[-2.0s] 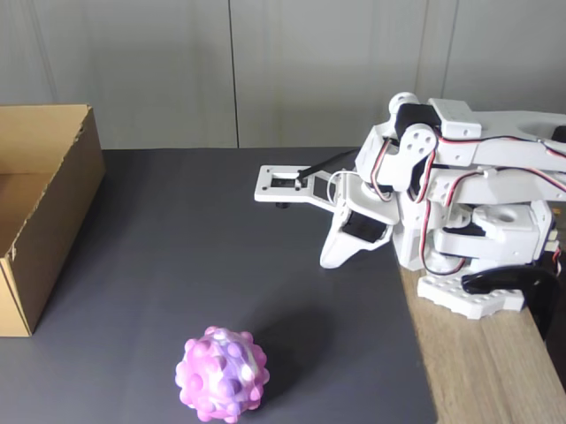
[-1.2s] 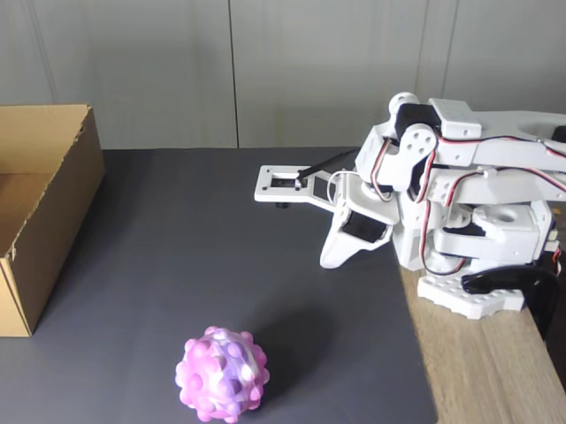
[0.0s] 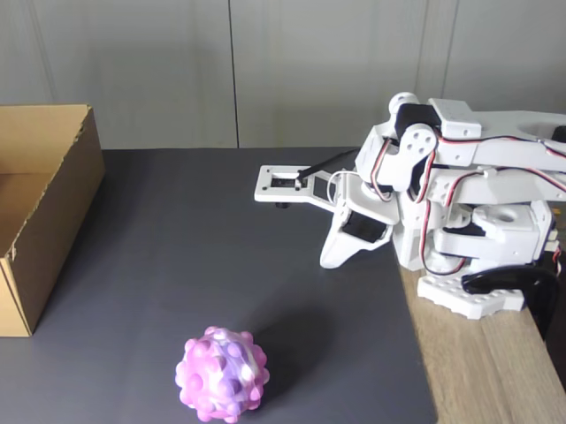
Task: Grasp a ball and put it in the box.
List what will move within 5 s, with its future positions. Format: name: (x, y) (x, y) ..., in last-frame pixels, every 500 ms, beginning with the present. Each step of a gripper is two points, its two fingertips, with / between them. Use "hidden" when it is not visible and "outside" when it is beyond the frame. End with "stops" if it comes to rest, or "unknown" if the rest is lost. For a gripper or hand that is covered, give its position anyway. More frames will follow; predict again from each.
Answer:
gripper: (207, 158)/(208, 158) (207, 158)/(208, 158) (207, 158)/(208, 158) (209, 154)/(209, 154) (209, 149)/(209, 149) (195, 118)/(196, 120) (154, 66)/(154, 67) (72, 99)/(72, 100) (8, 147)/(45, 217) outside/(49, 280) (10, 260)/(67, 320)

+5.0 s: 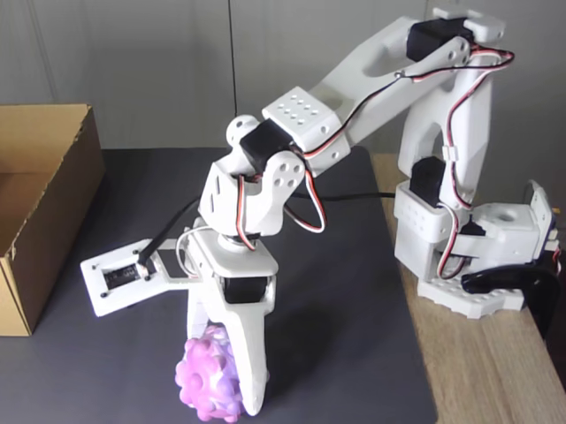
pink and purple bumpy ball: (222, 375) (218, 372) (195, 336) (133, 221) (47, 93) (8, 60) (2, 71) hidden (1, 159) (5, 198) (1, 212)
gripper: (10, 262)/(67, 322) (12, 282)/(60, 327) (2, 237)/(33, 274) outside outside outside outside outside outside outside outside

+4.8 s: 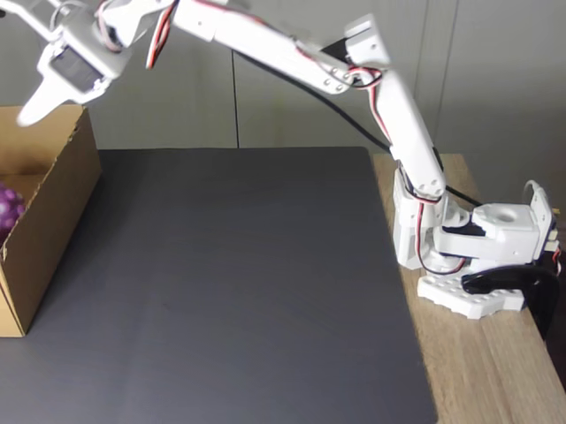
gripper: outside outside outside outside outside/(152, 2) (182, 50)/(183, 55) (202, 62)/(202, 66) (203, 92)/(203, 93) (207, 127)/(207, 127) (212, 138)/(212, 138) (212, 138)/(212, 138)

